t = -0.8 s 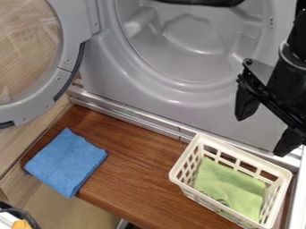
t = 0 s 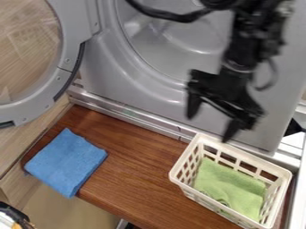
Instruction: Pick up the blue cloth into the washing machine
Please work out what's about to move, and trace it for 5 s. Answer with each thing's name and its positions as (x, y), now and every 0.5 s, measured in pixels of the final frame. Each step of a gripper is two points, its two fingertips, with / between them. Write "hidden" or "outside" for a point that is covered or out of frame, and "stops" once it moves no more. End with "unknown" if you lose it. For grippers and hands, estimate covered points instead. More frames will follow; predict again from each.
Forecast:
blue cloth: (66, 163) (66, 163) (66, 163) (66, 163) (67, 163) (69, 162) (72, 163) (89, 158) (124, 127) (157, 94) (179, 71)
black robot gripper: (190, 118)/(225, 142) (150, 129)/(183, 147) (110, 140)/(142, 152) (71, 151)/(101, 158) (71, 154)/(92, 158) (78, 153)/(91, 157) (82, 152)/(91, 156) (96, 142)/(105, 147) (130, 109)/(139, 115) (162, 76)/(170, 83) (184, 55)/(191, 62)

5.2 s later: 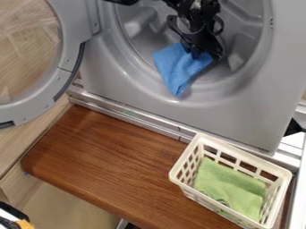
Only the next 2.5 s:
blue cloth: (182, 66) (186, 65) (189, 64) stops
black robot gripper: (188, 52)/(196, 58) (191, 54)/(202, 60) (179, 56)/(200, 64) (156, 73)/(184, 83) (134, 90)/(168, 102) (115, 103)/(155, 118)

